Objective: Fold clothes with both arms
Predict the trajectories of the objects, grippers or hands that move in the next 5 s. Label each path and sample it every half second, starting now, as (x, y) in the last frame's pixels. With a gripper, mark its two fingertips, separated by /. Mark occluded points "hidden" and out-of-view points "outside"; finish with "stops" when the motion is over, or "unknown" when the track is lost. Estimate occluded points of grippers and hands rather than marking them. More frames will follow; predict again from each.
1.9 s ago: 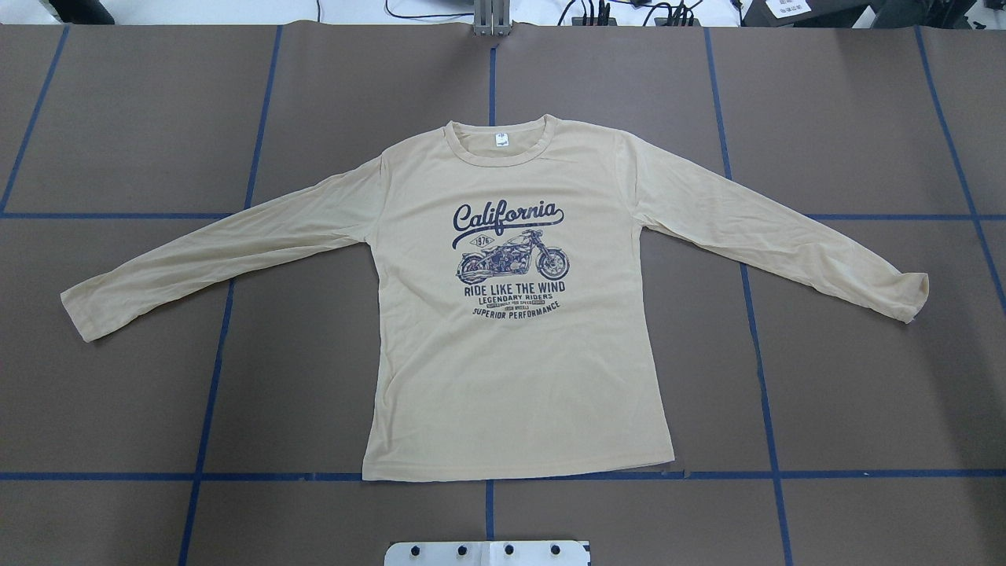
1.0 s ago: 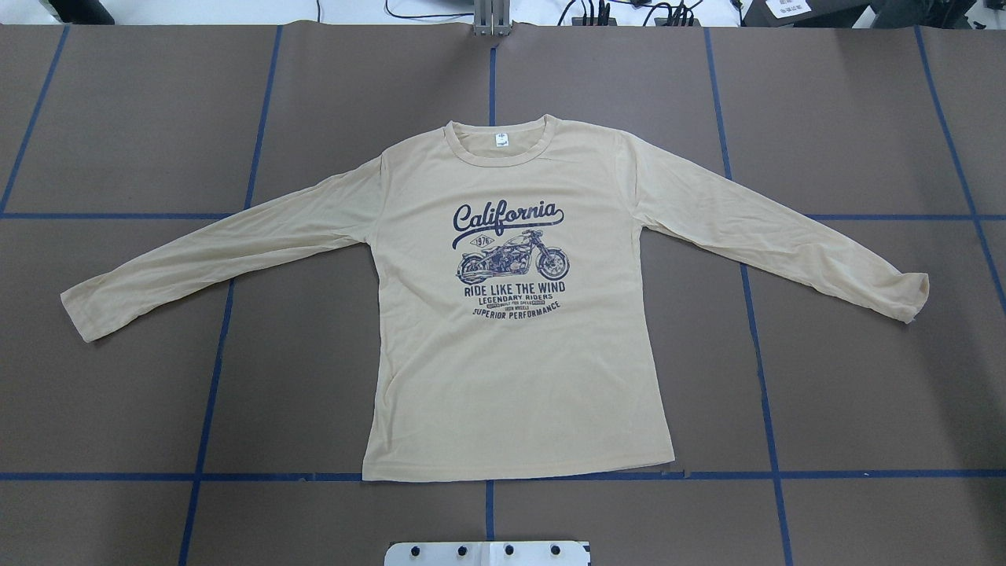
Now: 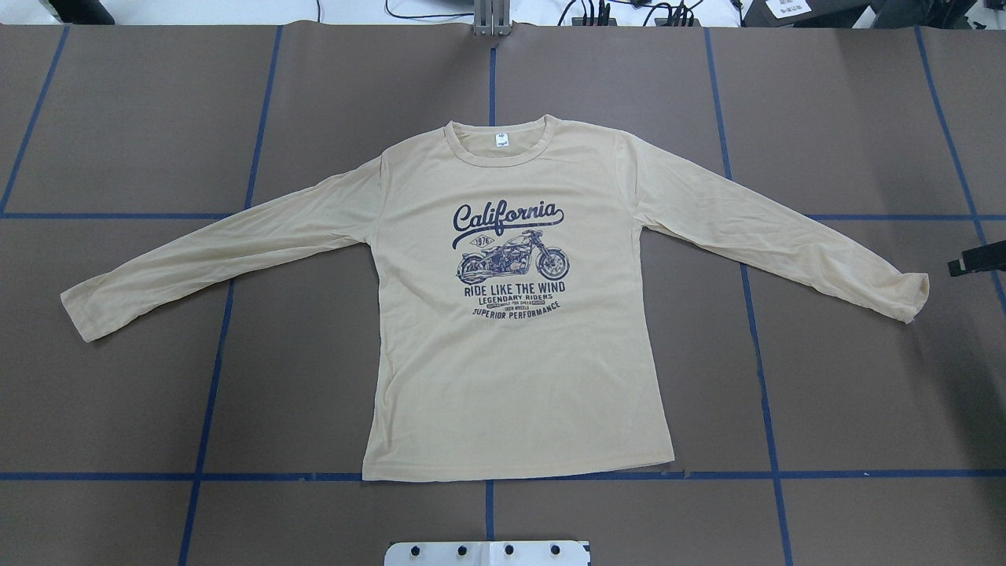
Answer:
cream long-sleeve shirt: (509, 289) (509, 289) (509, 289) (509, 289) (509, 289) (502, 289) (487, 289) (478, 292) (470, 296) stops
robot's right gripper: (955, 269)/outside (901, 273)/(948, 273) (897, 282)/(937, 283) (902, 284)/(921, 284) (899, 272)/(899, 272) (829, 208)/(830, 208) (681, 124)/(682, 124) (535, 78)/(536, 78) (405, 98)/(406, 98) (339, 98)/(363, 114) (315, 76)/(372, 116)

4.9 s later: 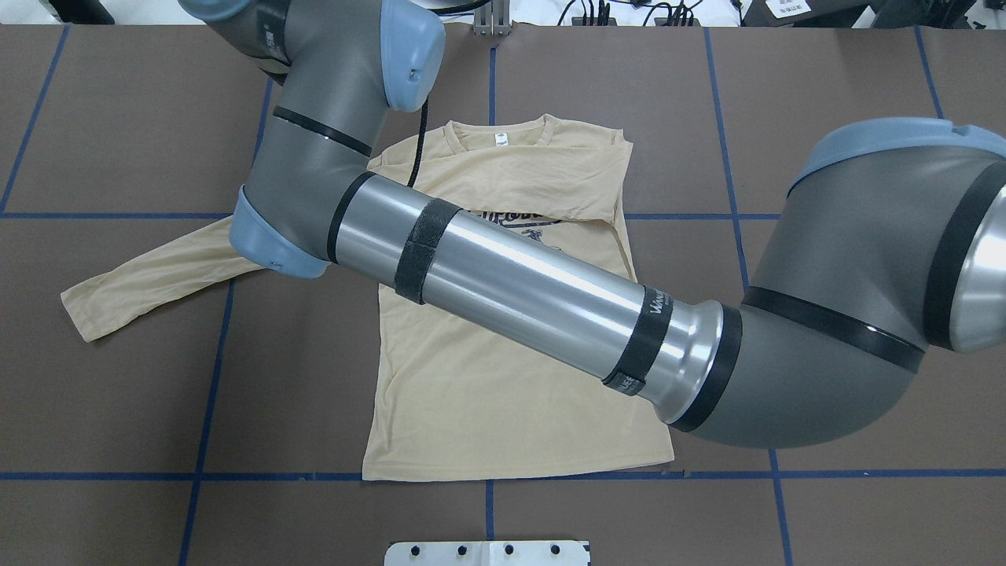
robot's left gripper: outside outside outside outside/(29, 289) (31, 296)/(82, 322) (61, 318)/(108, 340) (71, 322)/(113, 342) (78, 321)/(116, 341) (77, 325)/(110, 343) (77, 326)/(109, 344) (87, 331)/(101, 339)
robot's right gripper: (307, 73)/(364, 113) (412, 114)/(475, 145) (617, 150)/(686, 166) (792, 181)/(863, 179) (911, 216)/(976, 206) (921, 221)/(985, 212) stops

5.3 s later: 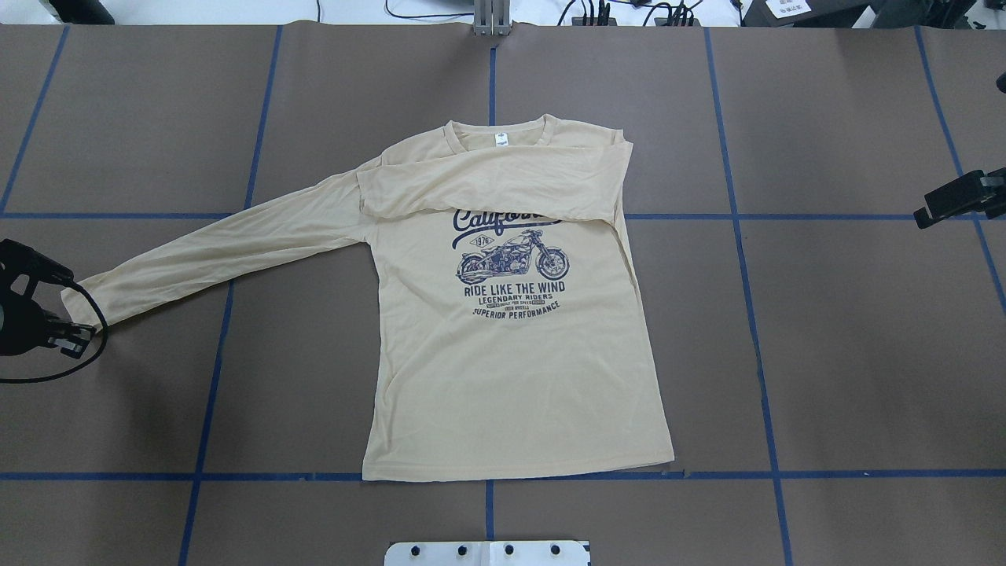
cream long-sleeve shirt: (470, 297) (473, 297) (481, 297) (498, 297) (505, 299) stops
robot's left gripper: (92, 332)/(94, 333) (92, 319)/(92, 319) (194, 243)/(194, 243) (341, 164)/(341, 164) (491, 134)/(492, 134) (579, 167)/(579, 167) (613, 188)/(648, 182) (570, 208)/(636, 199) (447, 291)/(510, 294) (350, 374)/(410, 384) (328, 421)/(383, 425)
robot's right gripper: (920, 221)/(984, 211) (920, 220)/(984, 211) (920, 221)/(984, 211) (920, 221)/(984, 211) (919, 220)/(984, 211) (919, 220)/(983, 211) (915, 217)/(979, 209) (839, 222)/(901, 225) (723, 282)/(782, 294) (653, 366)/(713, 379) (647, 390)/(708, 402)

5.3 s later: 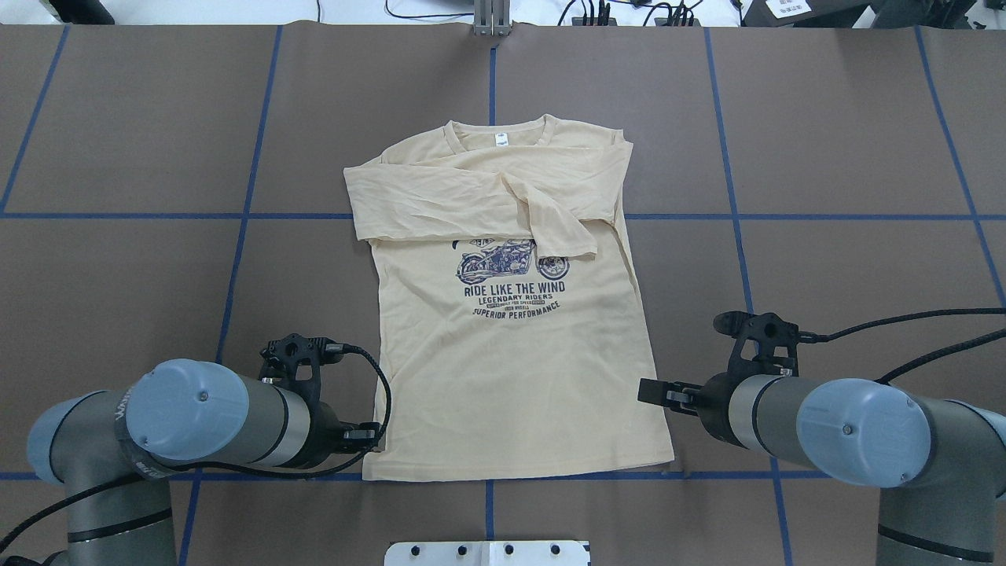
robot's left gripper: (337, 441)/(382, 441) (345, 462)/(378, 461) (352, 478)/(383, 478) (360, 482)/(387, 482) (360, 483)/(387, 483) (367, 482)/(388, 482) (378, 477)/(379, 477) (380, 470)/(381, 470) (386, 474)/(387, 474) (395, 479)/(396, 479) (401, 482)/(402, 482)
robot's right gripper: (647, 390)/(708, 402) (647, 390)/(707, 402) (648, 390)/(708, 402) (646, 391)/(707, 403) (646, 391)/(706, 402) (646, 391)/(706, 402) (646, 390)/(706, 402) (646, 391)/(707, 404) (651, 397)/(706, 410) (660, 408)/(696, 416) (645, 436)/(678, 445)

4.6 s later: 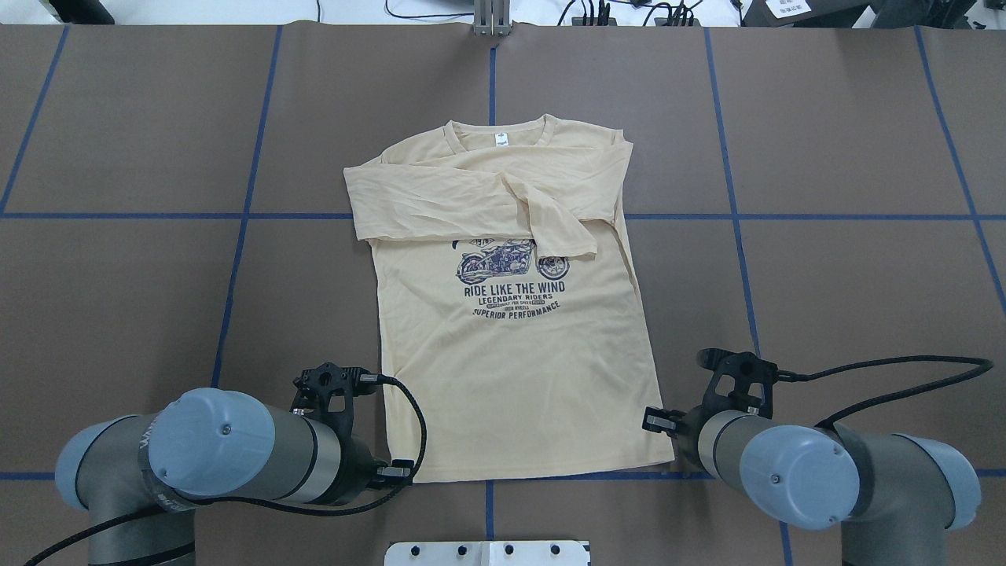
cream long-sleeve shirt: (509, 300) (509, 300) (509, 300) (509, 300) (509, 300) (509, 300) (507, 316) (498, 354) (490, 355) (488, 321) (488, 300)
robot's left gripper: (397, 479)/(397, 479) (402, 482)/(403, 482) (403, 482)/(404, 482) (404, 482)/(404, 482) (405, 483)/(405, 483) (406, 484)/(406, 484) (400, 500)/(401, 500) (331, 540)/(332, 540) (357, 399)/(357, 399) (333, 270)/(334, 270) (339, 223)/(340, 223)
robot's right gripper: (657, 414)/(689, 422) (644, 441)/(676, 450) (647, 446)/(678, 454) (650, 445)/(681, 453) (653, 445)/(678, 452) (657, 447)/(661, 448) (657, 433)/(658, 433) (660, 453)/(661, 454) (638, 398)/(639, 398) (638, 301)/(639, 301) (613, 230)/(614, 231)

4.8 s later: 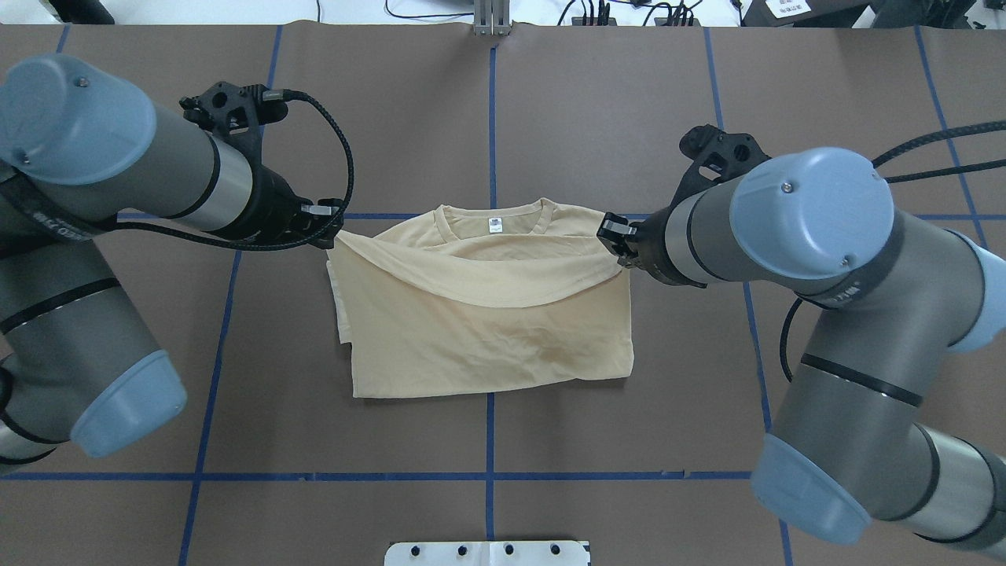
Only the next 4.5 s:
cream long-sleeve shirt: (487, 303) (489, 296) (489, 288) (492, 288) (492, 288) (492, 288) (492, 288) (492, 288) (492, 288) (484, 283)
robot's left gripper: (330, 242)/(330, 242) (352, 207)/(353, 207) (349, 206)/(349, 206) (335, 215)/(364, 215) (323, 303)/(378, 308) (346, 371)/(400, 374) (355, 376)/(392, 378) (359, 377)/(388, 379) (371, 369)/(373, 369) (355, 342)/(356, 342)
robot's right gripper: (625, 259)/(626, 260) (611, 204)/(612, 205) (630, 187)/(630, 187) (625, 178)/(637, 183) (607, 173)/(654, 191) (604, 172)/(659, 194) (602, 173)/(656, 195) (601, 176)/(655, 198) (599, 179)/(653, 200) (592, 190)/(646, 210)

